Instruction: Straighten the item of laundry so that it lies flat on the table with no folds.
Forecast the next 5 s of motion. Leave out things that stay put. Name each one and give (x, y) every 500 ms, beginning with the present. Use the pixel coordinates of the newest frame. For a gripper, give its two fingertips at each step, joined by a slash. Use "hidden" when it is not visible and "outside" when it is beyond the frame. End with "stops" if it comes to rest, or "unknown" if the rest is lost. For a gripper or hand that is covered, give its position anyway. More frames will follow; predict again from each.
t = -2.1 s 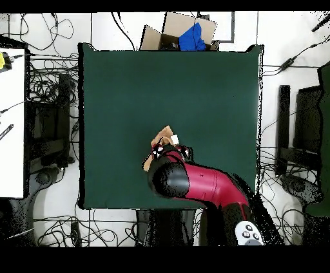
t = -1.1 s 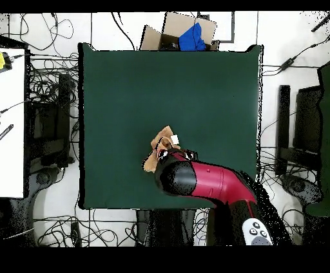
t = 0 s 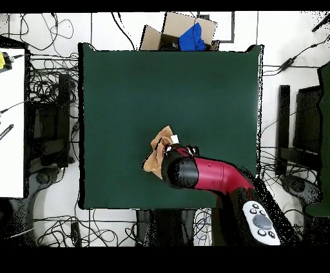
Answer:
gripper: (174, 146)/(184, 146) (172, 147)/(182, 147) (172, 147)/(182, 147) (172, 148)/(183, 147) (172, 148)/(182, 148) (170, 151)/(180, 150) (166, 154)/(176, 153) (167, 153)/(176, 152) (168, 153)/(177, 151) (171, 154)/(180, 152) (173, 154)/(180, 153)

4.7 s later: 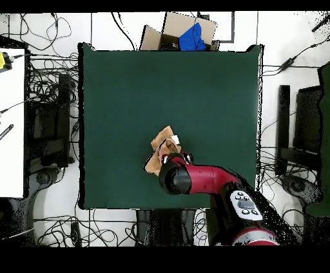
tan towel: (165, 156) (165, 156) (166, 156) (167, 157) (172, 155) (183, 156) (193, 156) (195, 157) (201, 161) (215, 166) (220, 169)
gripper: (171, 154)/(181, 153) (179, 154)/(179, 154) (179, 155)/(179, 155) (181, 154)/(181, 154) (187, 151)/(187, 151) (201, 152)/(201, 152) (210, 152)/(210, 152) (211, 156)/(211, 156) (218, 165)/(218, 165) (227, 175)/(227, 175) (231, 178)/(231, 178)

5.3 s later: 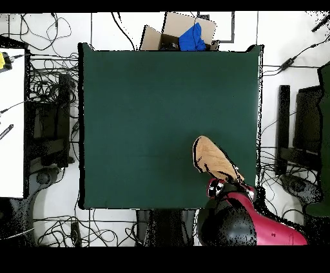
tan towel: (221, 169) (221, 169) (221, 167) (221, 166) (223, 164) (226, 159) (228, 156) (228, 154) (233, 149) (240, 143) (246, 137)
gripper: (233, 178)/(233, 178) (231, 179)/(231, 179) (233, 176)/(233, 176) (234, 174)/(234, 174) (238, 170)/(238, 170) (241, 167)/(241, 167) (239, 163)/(239, 163) (245, 157)/(245, 157) (253, 150)/(253, 150) (261, 143)/(261, 143) (268, 135)/(268, 135)

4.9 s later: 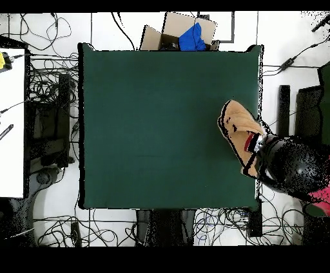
tan towel: (245, 138) (251, 131) (250, 129) (244, 127) (231, 122) (215, 119) (204, 118) (200, 119) (199, 119) (197, 121) (196, 124)
gripper: (263, 140)/(263, 140) (270, 133)/(270, 133) (269, 132)/(269, 132) (259, 128)/(259, 128) (240, 123)/(240, 123) (209, 122)/(209, 122) (185, 125)/(185, 125) (178, 127)/(178, 127) (177, 132)/(177, 132) (182, 135)/(182, 135) (190, 139)/(190, 139)

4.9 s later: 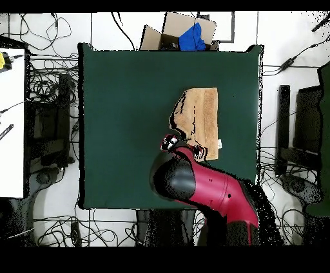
tan towel: (195, 124) (197, 124) (196, 125) (192, 125) (190, 126) (189, 126) (188, 127) (187, 127) (185, 128) (180, 129) (170, 131)
gripper: (187, 138)/(187, 138) (199, 140)/(199, 140) (200, 135)/(200, 135) (189, 134)/(189, 134) (182, 133)/(182, 133) (176, 136)/(176, 136) (170, 137)/(170, 137) (164, 136)/(164, 136) (156, 136)/(156, 136) (148, 137)/(148, 137) (134, 140)/(134, 140)

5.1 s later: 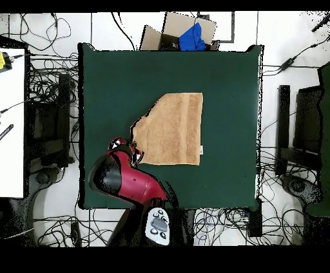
gripper: (133, 140)/(133, 140) (132, 144)/(132, 144) (132, 143)/(134, 145) (129, 142)/(138, 148) (131, 142)/(140, 148) (141, 141)/(149, 147) (144, 141)/(152, 147) (141, 141)/(149, 147) (143, 141)/(151, 147) (147, 140)/(155, 146) (171, 144)/(175, 148)

